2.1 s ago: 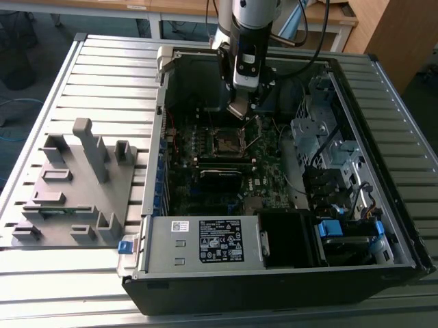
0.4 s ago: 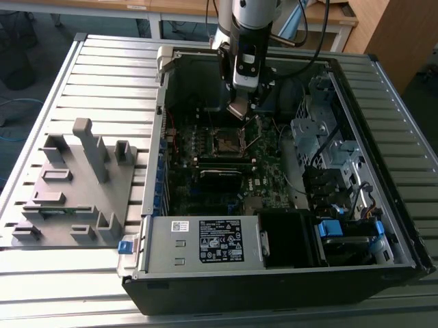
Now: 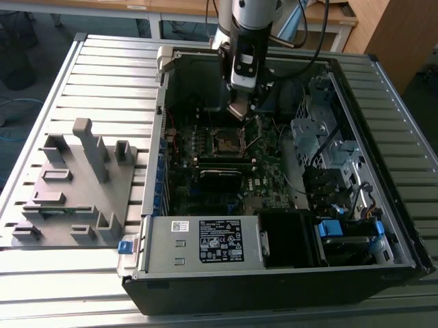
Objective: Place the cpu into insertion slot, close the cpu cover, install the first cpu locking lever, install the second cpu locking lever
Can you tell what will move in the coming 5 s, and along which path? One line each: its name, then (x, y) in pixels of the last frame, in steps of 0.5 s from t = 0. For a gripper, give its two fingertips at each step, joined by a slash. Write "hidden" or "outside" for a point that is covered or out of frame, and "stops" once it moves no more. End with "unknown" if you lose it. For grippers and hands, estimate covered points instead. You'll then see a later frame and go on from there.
black robot gripper: (232, 102)/(250, 116) (233, 102)/(249, 117) (233, 102)/(248, 119) (234, 102)/(248, 120) (236, 102)/(248, 121) (236, 102)/(246, 122) (237, 103)/(246, 123) (238, 103)/(245, 123) stops

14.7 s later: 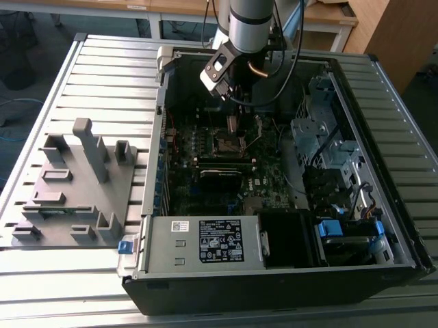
square silver CPU: (237, 124) (237, 125) (237, 125) (237, 125) (237, 126) (236, 127) (234, 129) (233, 131) (231, 133) (230, 135) (229, 137)
black robot gripper: (237, 114)/(238, 134) (237, 114)/(238, 134) (237, 115)/(238, 135) (237, 115)/(238, 135) (237, 116)/(237, 136) (236, 117)/(237, 137) (234, 119)/(235, 139) (233, 121)/(234, 141) (231, 123)/(232, 143) (230, 125)/(231, 145) (229, 127)/(230, 147)

